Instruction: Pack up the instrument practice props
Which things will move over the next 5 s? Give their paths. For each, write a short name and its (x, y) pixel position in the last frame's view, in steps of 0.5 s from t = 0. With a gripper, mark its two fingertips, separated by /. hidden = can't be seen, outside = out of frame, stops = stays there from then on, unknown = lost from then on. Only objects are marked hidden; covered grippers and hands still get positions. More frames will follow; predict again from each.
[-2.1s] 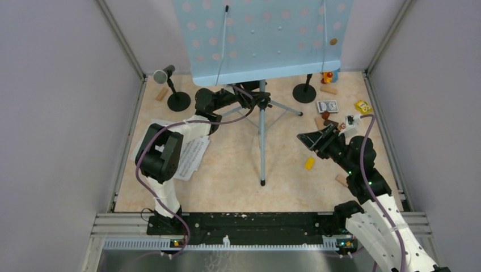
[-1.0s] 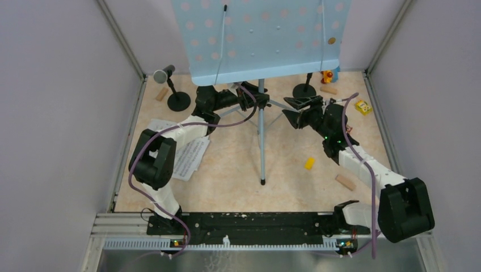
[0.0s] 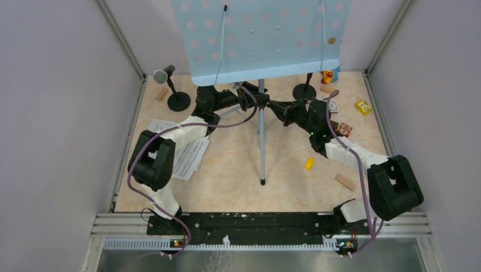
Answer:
light blue music stand: (260, 54) (260, 53) (260, 54) (265, 56) (269, 57) stops
robot's right gripper: (268, 103)/(268, 103) (268, 101)/(268, 101) (266, 101)/(266, 101) (265, 111)/(265, 110) (266, 133)/(266, 116) (271, 132)/(293, 120) (279, 115)/(287, 121) (276, 111)/(276, 117) (273, 107)/(273, 107) (273, 107)/(273, 107) (271, 111)/(271, 111)

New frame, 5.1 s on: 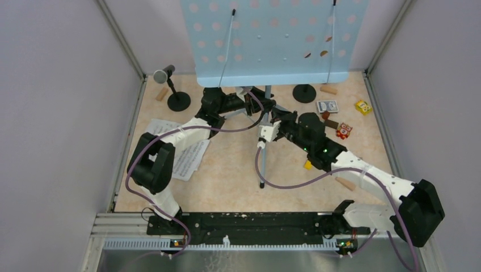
light blue music stand: (272, 58) (275, 59) (275, 59) (275, 59) (275, 59) (275, 59) (277, 58) (280, 59) stops
robot's left gripper: (274, 97)/(275, 101) (275, 98)/(277, 102) (275, 98)/(277, 102) (276, 98)/(277, 103) (276, 99)/(277, 103) (276, 98)/(277, 102) (278, 98)/(279, 103) (279, 100)/(280, 104) (279, 100)/(280, 104) (279, 97)/(281, 105) (267, 96)/(278, 113)
robot's right gripper: (271, 112)/(271, 111) (275, 121)/(273, 115) (283, 131)/(305, 119) (287, 110)/(300, 113) (277, 112)/(281, 115) (276, 110)/(276, 110) (277, 112)/(278, 111) (277, 113)/(278, 113) (279, 112)/(279, 112) (291, 129)/(311, 114) (290, 145)/(311, 133)

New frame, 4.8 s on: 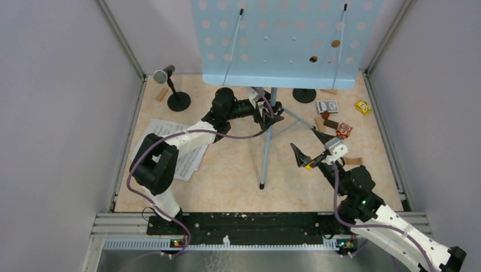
light blue music stand: (282, 59) (282, 59) (282, 59) (283, 59) (284, 66) (295, 76) (299, 76) (298, 71) (298, 71) (307, 71) (272, 64)
robot's left gripper: (276, 97)/(283, 116) (250, 102)/(264, 118) (260, 129)/(274, 142) (271, 143)/(277, 149) (273, 144)/(275, 147) (266, 146)/(268, 149) (256, 145)/(265, 154) (263, 149)/(273, 160) (267, 152)/(275, 158) (274, 157)/(275, 159) (273, 155)/(275, 157)
robot's right gripper: (292, 142)/(312, 129) (283, 142)/(304, 130) (283, 119)/(300, 104) (283, 110)/(287, 106) (278, 117)/(280, 114) (273, 126)/(275, 124) (281, 127)/(283, 125) (280, 124)/(283, 122) (280, 125)/(283, 123) (285, 129)/(291, 125) (283, 145)/(296, 134)

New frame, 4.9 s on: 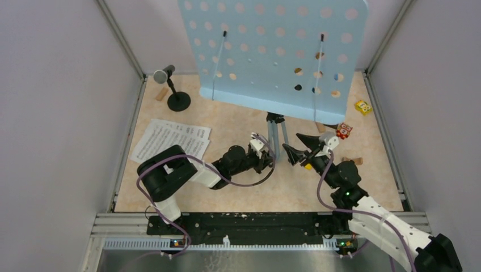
light blue music stand: (274, 66) (263, 58) (261, 52) (242, 58) (211, 72) (211, 73) (211, 73) (212, 73) (212, 73) (223, 86) (236, 105)
black microphone with silver head: (163, 74) (163, 74) (163, 74) (163, 74) (159, 76) (157, 77) stops
robot's left gripper: (274, 157)/(275, 158) (274, 150)/(276, 152) (273, 145)/(275, 146) (281, 158)/(281, 159) (284, 167)/(284, 167) (280, 167)/(280, 167) (263, 150)/(274, 162) (228, 157)/(245, 165) (220, 161)/(237, 167) (214, 160)/(232, 166) (199, 151)/(221, 152)
robot's right gripper: (284, 143)/(296, 134) (270, 136)/(285, 122) (266, 129)/(280, 116) (270, 116)/(271, 115) (265, 112)/(266, 111) (266, 115)/(266, 115) (252, 98)/(265, 90) (236, 116)/(248, 106) (236, 113)/(243, 108) (244, 128)/(251, 124) (250, 146)/(259, 143)

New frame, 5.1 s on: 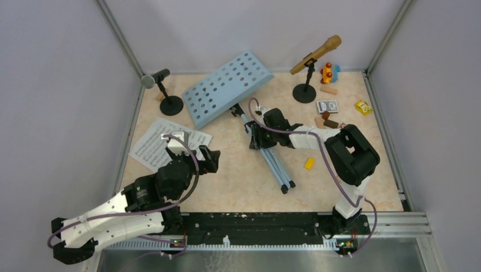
light blue music stand: (238, 107) (244, 115) stops
black microphone with silver head: (153, 78) (153, 78) (153, 78) (153, 78) (153, 78) (153, 78) (153, 73) (157, 75) (162, 79) (185, 94) (225, 122)
black round-base microphone stand: (169, 101) (169, 101) (169, 101) (169, 101) (169, 101) (169, 100) (169, 97) (175, 103) (183, 111) (198, 131) (220, 158)
robot's left gripper: (197, 151)/(219, 151) (192, 147)/(216, 145) (186, 131)/(207, 126) (167, 115)/(187, 109) (160, 107)/(178, 103) (162, 96)/(177, 93) (167, 86)/(171, 86) (170, 96)/(173, 96) (159, 88)/(162, 87) (211, 121)/(213, 122) (232, 148)/(234, 151)
robot's right gripper: (251, 147)/(259, 144) (256, 141)/(271, 136) (262, 139)/(277, 133) (266, 147)/(280, 139) (266, 150)/(279, 140) (264, 152)/(276, 143) (264, 152)/(277, 143) (266, 150)/(278, 140) (273, 147)/(286, 139) (284, 140)/(297, 129) (289, 155)/(300, 130)

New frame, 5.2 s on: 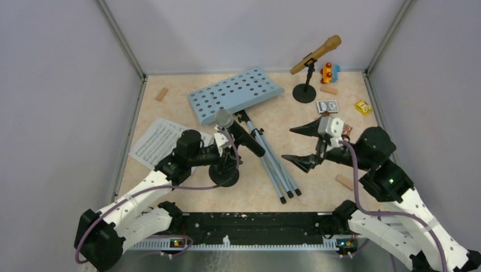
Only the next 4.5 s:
black microphone with silver head: (239, 132) (260, 152) (267, 158) (270, 161) (272, 163) (276, 162) (282, 160) (287, 163) (293, 158) (300, 126)
black round-base microphone stand: (228, 166) (239, 181) (242, 185) (244, 185) (248, 184) (250, 184) (259, 184) (261, 185) (268, 183) (271, 187)
robot's left gripper: (241, 159)/(243, 162) (254, 177)/(254, 180) (258, 180)/(258, 183) (256, 184)/(256, 187) (257, 174)/(261, 187) (258, 177)/(260, 182) (268, 179)/(269, 182) (269, 180)/(270, 183) (274, 178)/(276, 181) (278, 178)/(280, 182)
robot's right gripper: (281, 154)/(289, 130) (266, 155)/(270, 137) (263, 162)/(265, 147) (263, 162)/(264, 155) (267, 161)/(269, 154) (268, 160)/(271, 154) (272, 158)/(277, 150) (274, 157)/(278, 151) (282, 150)/(288, 145) (286, 127)/(293, 122)

